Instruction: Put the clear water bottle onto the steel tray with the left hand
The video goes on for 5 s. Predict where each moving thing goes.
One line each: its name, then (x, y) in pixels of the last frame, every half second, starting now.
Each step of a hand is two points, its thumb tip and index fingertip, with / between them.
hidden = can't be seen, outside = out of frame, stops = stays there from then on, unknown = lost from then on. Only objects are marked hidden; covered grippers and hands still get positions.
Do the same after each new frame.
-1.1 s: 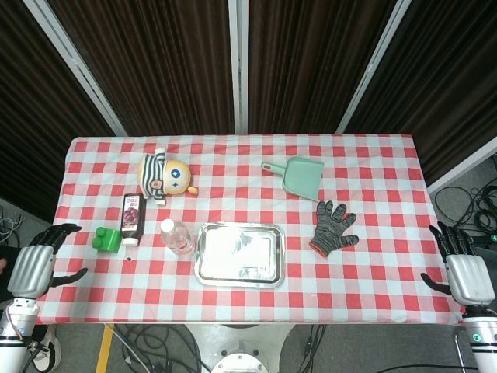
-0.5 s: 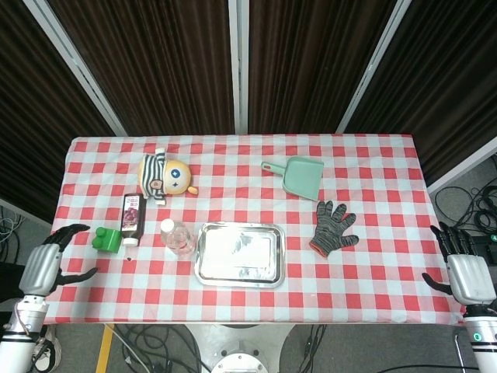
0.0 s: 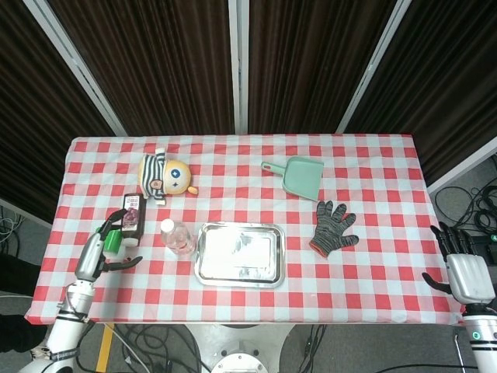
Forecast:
clear water bottle: (178, 238) (178, 238) (178, 239) (178, 236) (179, 214) (175, 211) (175, 215) (184, 220) (193, 223) (190, 224) (202, 232)
left hand: (142, 257)/(127, 210) (178, 249)/(167, 201) (186, 252)/(182, 213) (189, 241)/(182, 217) (192, 221)/(185, 196) (188, 219)/(181, 192) (188, 221)/(181, 196) (196, 227)/(192, 201) (207, 231)/(202, 204) (204, 232)/(199, 206) (216, 239)/(211, 214)

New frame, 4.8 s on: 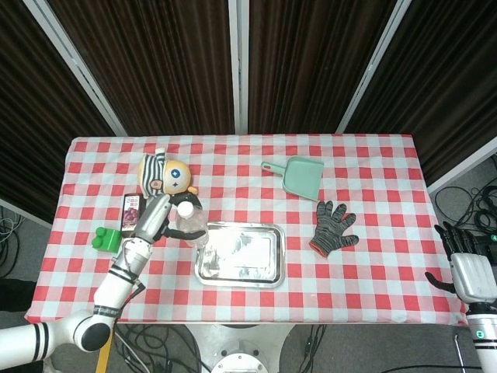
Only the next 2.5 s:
clear water bottle: (192, 225) (217, 243) (219, 249) stops
left hand: (206, 232)/(201, 207) (231, 251)/(227, 225) (231, 257)/(228, 232) (231, 258)/(231, 218) (216, 233)/(212, 180) (140, 222)/(135, 173)

